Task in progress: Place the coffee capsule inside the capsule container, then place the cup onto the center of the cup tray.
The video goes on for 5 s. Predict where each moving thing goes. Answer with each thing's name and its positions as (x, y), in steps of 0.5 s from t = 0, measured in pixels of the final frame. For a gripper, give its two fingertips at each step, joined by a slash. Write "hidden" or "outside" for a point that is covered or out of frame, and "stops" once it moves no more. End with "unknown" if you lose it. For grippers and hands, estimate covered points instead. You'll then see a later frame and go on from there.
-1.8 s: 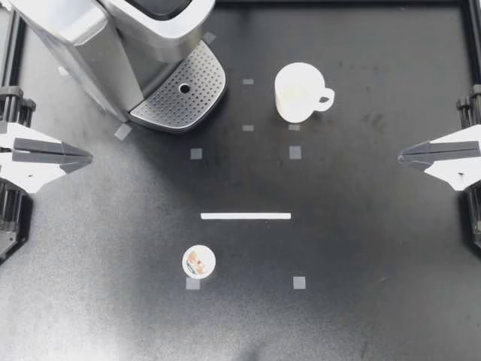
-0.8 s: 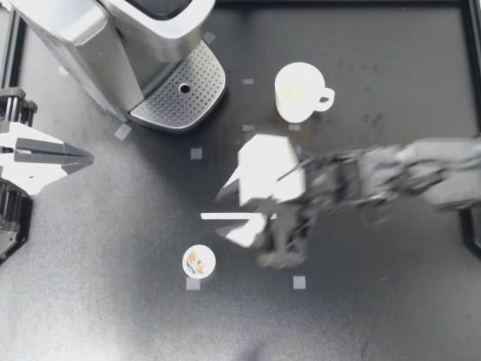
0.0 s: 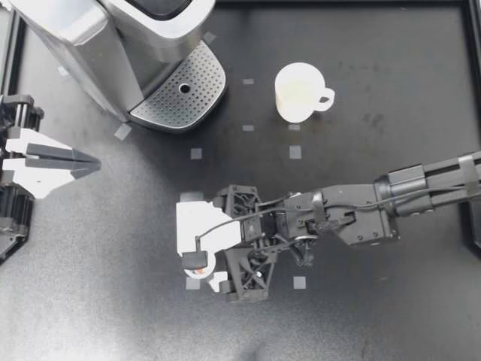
coffee capsule: (198, 262) (198, 262) (198, 262) (198, 262) (198, 261) (199, 256) (236, 222) (270, 198) (285, 190) (292, 187) (291, 187)
robot's left gripper: (91, 165)/(91, 168) (92, 167)/(91, 169) (92, 167)/(91, 169) (92, 167)/(92, 170) (92, 167)/(92, 170) (92, 167)/(92, 170) (148, 131)/(148, 134) (178, 101)/(179, 103) (191, 69)/(192, 71) (187, 58)/(188, 59) (180, 45)/(180, 46)
robot's right gripper: (213, 284)/(210, 227) (221, 282)/(217, 227) (211, 283)/(207, 228) (201, 287)/(196, 232) (198, 286)/(194, 234) (198, 278)/(196, 243) (239, 242)/(245, 207) (284, 195)/(292, 165) (296, 199)/(302, 168) stops

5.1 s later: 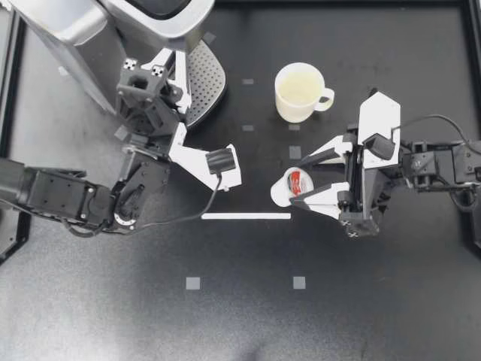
coffee capsule: (291, 187) (290, 186) (288, 185) (285, 184) (280, 180) (273, 176) (258, 110) (236, 20) (208, 12) (202, 9) (197, 10)
coffee machine lid: (157, 10) (152, 5) (151, 4) (150, 3) (143, 2) (135, 1) stops
robot's left gripper: (178, 44)/(178, 46) (162, 10)/(163, 11) outside outside outside outside outside outside outside outside outside
robot's right gripper: (298, 197)/(303, 166) (297, 197)/(302, 165) (296, 196)/(301, 165) (293, 194)/(298, 163) (291, 193)/(296, 162) (287, 191)/(292, 159) (268, 127)/(275, 88) (244, 37)/outside (215, 31)/outside (208, 25)/outside (201, 28)/outside

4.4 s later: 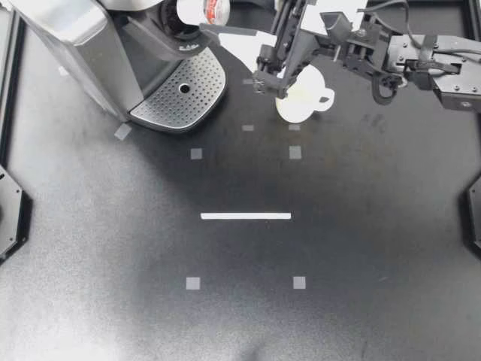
coffee capsule: (203, 8) (198, 10) (193, 11) (187, 14) (185, 16) (185, 16) hidden hidden hidden hidden hidden
coffee machine lid: (132, 1) (132, 1) (132, 1) (132, 1) (132, 1) (132, 1) (140, 3) (151, 5) (153, 6) (156, 9) (158, 11)
robot's left gripper: outside outside outside outside outside outside outside outside outside outside (169, 3)/(170, 4)
robot's right gripper: (210, 24)/outside (203, 28)/outside (197, 28)/outside (189, 38)/outside (222, 52)/outside (292, 101)/(300, 55) (313, 95)/(319, 59) (314, 96)/(319, 60) (316, 94)/(320, 58) (316, 96)/(321, 59) (317, 99)/(322, 63)

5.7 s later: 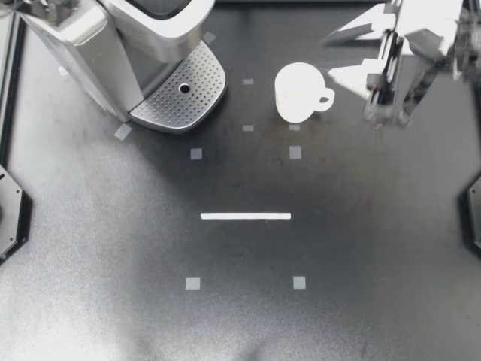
white cup: (301, 92) (301, 92) (301, 92) (301, 92) (301, 92) (301, 92) (299, 92) (286, 88) (252, 82) (228, 79) (209, 77)
robot's left gripper: outside outside outside outside outside outside outside outside outside/(59, 0) (56, 1)/(57, 4) (55, 3)/(56, 6)
robot's right gripper: (321, 68)/(331, 34) (347, 70)/(358, 26) (332, 101)/(342, 59) (328, 110)/(338, 69) (327, 113)/(340, 74) (325, 112)/(339, 74) (328, 103)/(334, 86) (322, 93)/(325, 86) (286, 90)/(288, 83) (244, 77)/(247, 70) (226, 76)/(229, 69)

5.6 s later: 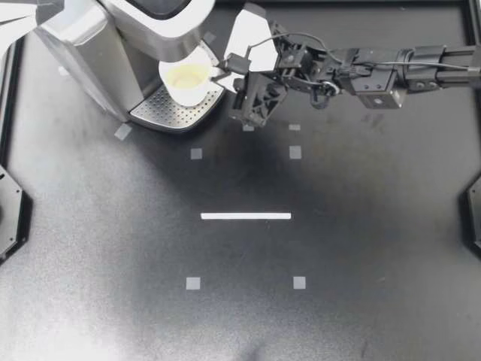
robot's left gripper: (54, 3)/(55, 6) (54, 2)/(55, 5) (55, 2)/(56, 4) outside outside outside outside outside outside outside outside
robot's right gripper: (219, 78)/(221, 71) (216, 78)/(220, 67) (209, 90)/(221, 54) (236, 97)/(249, 59) (268, 99)/(283, 60) (270, 101)/(285, 62) (269, 99)/(284, 60) stops

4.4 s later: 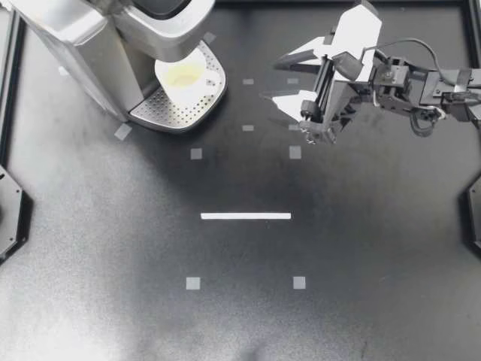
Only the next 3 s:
robot's left gripper: outside outside outside outside outside (163, 29)/(164, 31) (156, 101)/(156, 104)
robot's right gripper: (267, 97)/(282, 58) (266, 97)/(281, 58) (265, 97)/(281, 58) (264, 97)/(280, 58) (264, 97)/(280, 58) (269, 98)/(285, 57) (292, 117)/(304, 75)

